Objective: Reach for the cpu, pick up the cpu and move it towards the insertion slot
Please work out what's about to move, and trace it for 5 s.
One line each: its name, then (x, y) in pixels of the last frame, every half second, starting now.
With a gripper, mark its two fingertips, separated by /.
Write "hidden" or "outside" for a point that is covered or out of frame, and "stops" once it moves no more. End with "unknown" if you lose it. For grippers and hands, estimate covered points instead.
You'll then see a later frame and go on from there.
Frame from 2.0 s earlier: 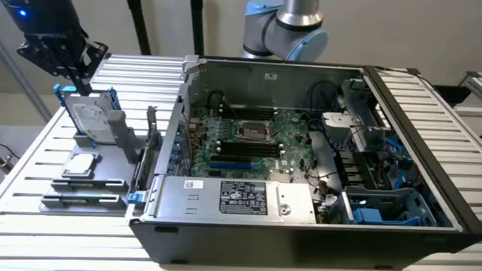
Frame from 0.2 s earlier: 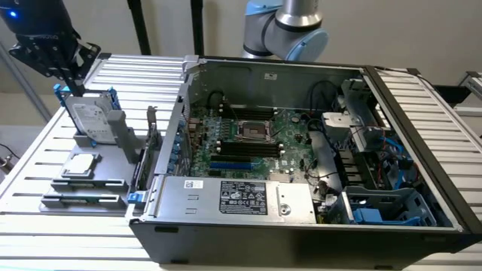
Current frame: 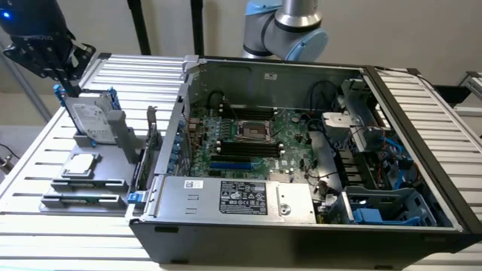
gripper: (75, 95)/(75, 95) (68, 101)/(68, 101) (62, 107)/(62, 107) (53, 111)/(52, 111) (51, 112)/(50, 112) (51, 112)/(50, 112) (58, 112)/(43, 112) (63, 111)/(36, 110) (66, 111)/(32, 109) stops

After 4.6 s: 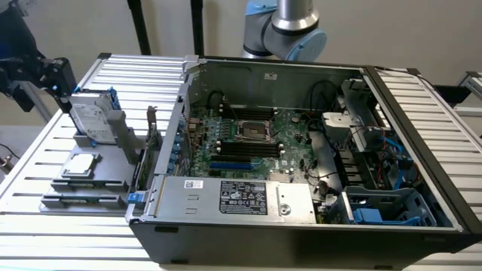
gripper: (66, 111)/(32, 109) (66, 111)/(32, 109) (66, 111)/(32, 109) (69, 113)/(35, 112) (72, 116)/(38, 115) (74, 120)/(40, 119) (76, 123)/(43, 122) (78, 127)/(45, 126) (79, 130)/(48, 129) (81, 134)/(50, 133) (83, 137)/(52, 136)

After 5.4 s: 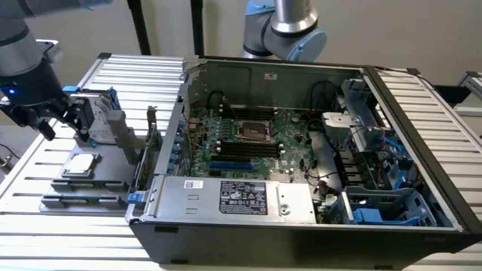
gripper: (84, 140)/(53, 139) (86, 143)/(56, 142) (87, 146)/(58, 145) (89, 148)/(60, 148) (91, 151)/(62, 150) (92, 154)/(64, 154) (92, 156)/(64, 155) (92, 158)/(64, 157) (93, 160)/(64, 159) stops

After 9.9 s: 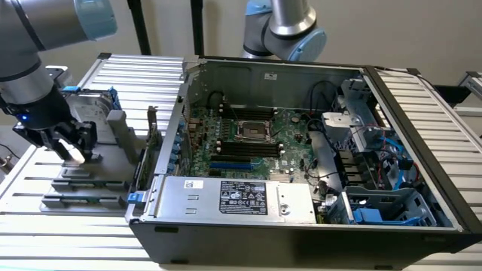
square silver CPU: (76, 157) (72, 150) (70, 143) (68, 135) (70, 128) (73, 119) (81, 109) (91, 104) (103, 101) (115, 98) (127, 96)
gripper: (87, 158)/(66, 157) (83, 151)/(62, 150) (81, 144)/(59, 143) (80, 136)/(57, 136) (81, 128)/(57, 127) (87, 120)/(62, 119) (95, 111)/(69, 110) (104, 104)/(78, 102) (116, 101)/(90, 100) (129, 99)/(103, 98) (142, 97)/(115, 96)

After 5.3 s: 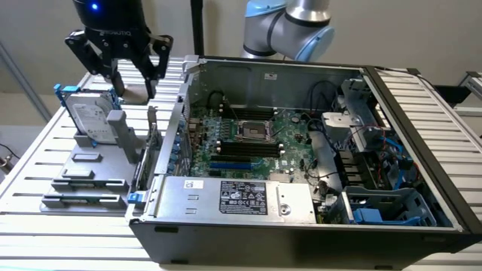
square silver CPU: (135, 94) (149, 93) (163, 92) (178, 92) (192, 91) (205, 91) (219, 91) (231, 90) (238, 86) (245, 82) (252, 78)
gripper: (150, 96)/(123, 95) (164, 94)/(137, 93) (178, 94)/(151, 92) (192, 93)/(165, 92) (206, 93)/(179, 92) (220, 94)/(193, 92) (234, 94)/(207, 92) (245, 92)/(219, 91) (253, 88)/(228, 87) (259, 84)/(235, 83) (264, 79)/(240, 78)

